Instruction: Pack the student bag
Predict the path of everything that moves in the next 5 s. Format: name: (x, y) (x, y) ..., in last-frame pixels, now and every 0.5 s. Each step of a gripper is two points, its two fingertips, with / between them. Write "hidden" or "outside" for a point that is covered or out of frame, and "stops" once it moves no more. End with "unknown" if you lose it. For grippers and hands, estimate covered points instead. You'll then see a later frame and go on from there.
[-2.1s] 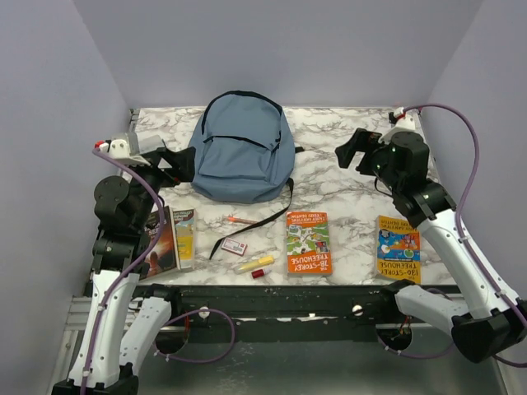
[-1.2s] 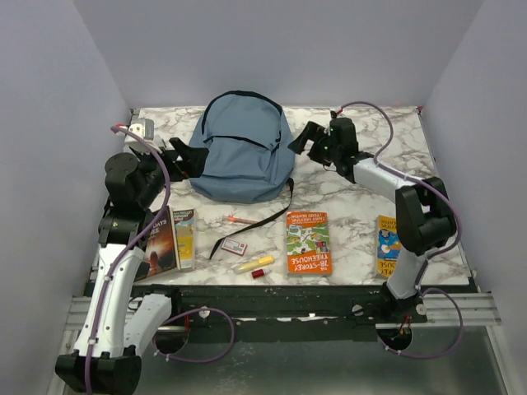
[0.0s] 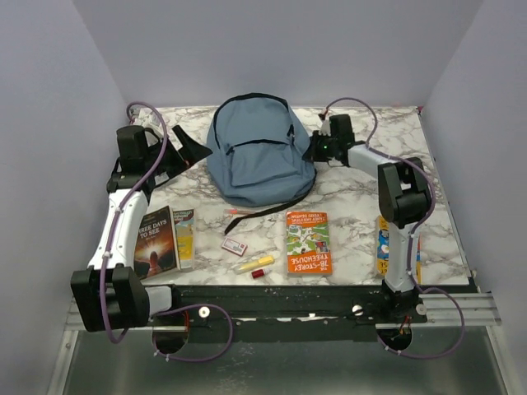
blue backpack: (259, 151) (268, 152) (268, 152) (268, 152) (270, 151) (273, 151) stops
robot's left gripper: (193, 162)/(210, 150) (203, 165)/(216, 151) (213, 174)/(234, 161) (222, 193)/(238, 176) (237, 179)/(237, 179) (240, 177)/(241, 177) stops
robot's right gripper: (302, 158)/(302, 158) (314, 149)/(331, 148) (282, 157)/(299, 154) (268, 168)/(284, 165) (256, 173)/(272, 169) (237, 162)/(253, 153) (239, 149)/(247, 144) (246, 147)/(247, 147) (261, 141)/(261, 141) (305, 137)/(305, 137) (309, 138)/(309, 138)

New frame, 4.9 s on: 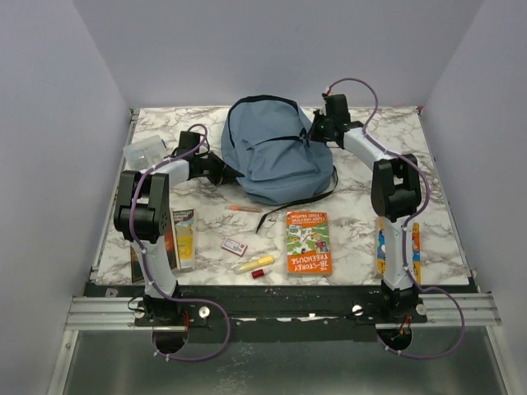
blue backpack: (276, 152) (275, 152) (274, 152) (264, 151) (280, 155) (281, 157) (282, 159) (283, 162) (285, 164) stops
orange pen: (244, 208) (244, 208) (244, 208) (244, 208) (244, 208) (244, 208) (244, 208) (244, 208) (244, 208) (243, 210) (241, 220)
robot's left gripper: (242, 176)/(242, 175) (241, 176)/(241, 175) (242, 177)/(242, 177) (256, 188)/(256, 187) (299, 196)/(307, 184) (264, 175)/(282, 160) (271, 148)/(277, 144) (270, 158)/(273, 157) (269, 162)/(276, 157) (278, 173)/(285, 166) (276, 172)/(279, 168)
robot's right gripper: (309, 137)/(309, 137) (309, 142)/(323, 142) (308, 180)/(321, 190) (305, 155)/(315, 159) (319, 126)/(336, 130) (332, 138)/(353, 142) (290, 134)/(305, 138) (281, 151)/(293, 152) (289, 153)/(289, 153) (291, 147)/(291, 147) (297, 142)/(297, 142)

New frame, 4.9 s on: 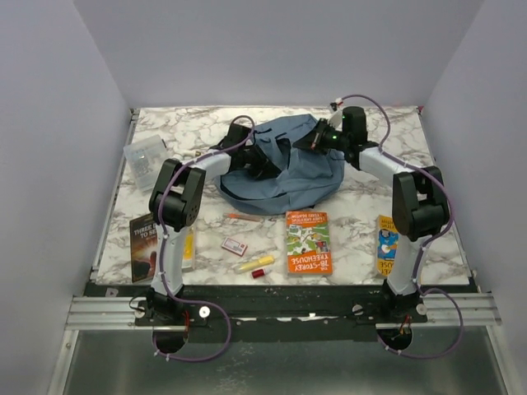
orange pen: (242, 217) (239, 231) (240, 236) (240, 236) (240, 236) (240, 235) (239, 235) (240, 239) (236, 219) (255, 178) (279, 145)
robot's left gripper: (276, 174)/(279, 171) (264, 169)/(278, 154) (226, 219)/(244, 205) (215, 231)/(225, 217) (217, 240)/(224, 230) (217, 240)/(222, 233) (218, 240)/(223, 233) (226, 238)/(228, 234) (223, 220)/(223, 220) (238, 162)/(239, 162) (264, 139)/(264, 139)
robot's right gripper: (294, 145)/(294, 145) (297, 143)/(297, 143) (299, 143)/(299, 143) (301, 143)/(301, 143) (302, 142)/(302, 142) stops

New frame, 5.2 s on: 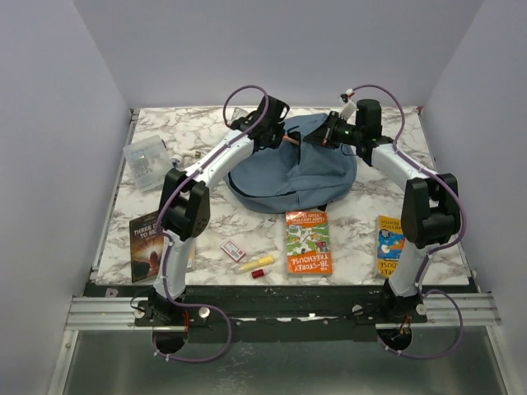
orange pen: (289, 139) (296, 151) (293, 163) (293, 163) (293, 163) (295, 162) (296, 161) (297, 159) (297, 159) (299, 157) (301, 155)
robot's left gripper: (279, 136)/(279, 135) (289, 150)/(295, 142) (282, 150)/(288, 143) (268, 160)/(277, 151) (279, 170)/(288, 160) (298, 147)/(301, 144) (293, 162)/(302, 152) (279, 152)/(292, 142) (279, 150)/(291, 143) (280, 151)/(288, 146) (277, 146)/(277, 146)

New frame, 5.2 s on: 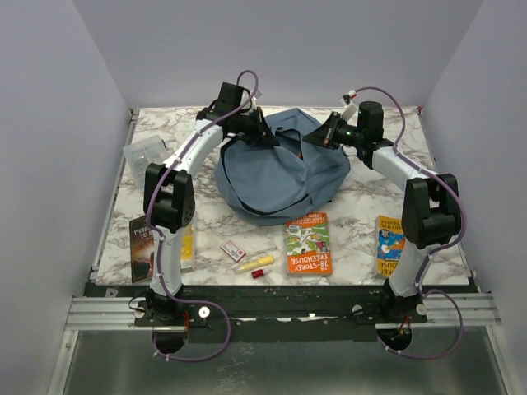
blue backpack: (281, 168) (286, 169) (292, 170) stops
small red and white box: (233, 250) (233, 250) (233, 250) (233, 250) (233, 250) (234, 248) (235, 226) (259, 175) (290, 142) (298, 138) (295, 145)
robot's left gripper: (278, 144)/(278, 144) (273, 144)/(278, 140) (242, 169)/(262, 161) (219, 260)/(238, 242) (229, 261)/(245, 240) (230, 260)/(239, 247) (231, 235)/(237, 228) (247, 176)/(254, 170) (294, 136)/(301, 131) (296, 139)/(304, 134) (286, 146)/(302, 136)

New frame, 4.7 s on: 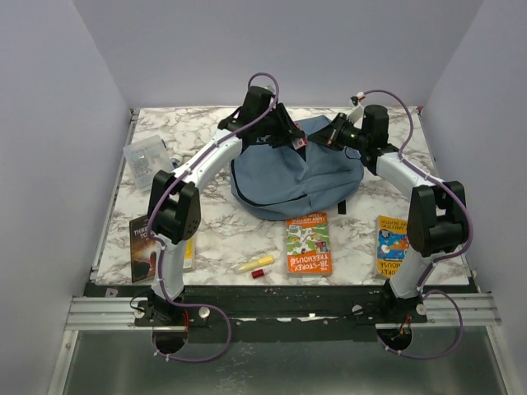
small red and white box: (297, 139) (294, 149) (293, 151) (293, 151) (293, 152) (296, 149) (298, 144) hidden hidden hidden hidden
robot's left gripper: (293, 140)/(301, 135) (284, 148)/(301, 138) (270, 152)/(288, 143) (287, 142)/(289, 141) (280, 148)/(296, 139) (286, 154)/(286, 154) (291, 143)/(291, 142) (264, 153)/(278, 144) (249, 211)/(269, 208) (263, 261)/(281, 270) (256, 268)/(269, 278)

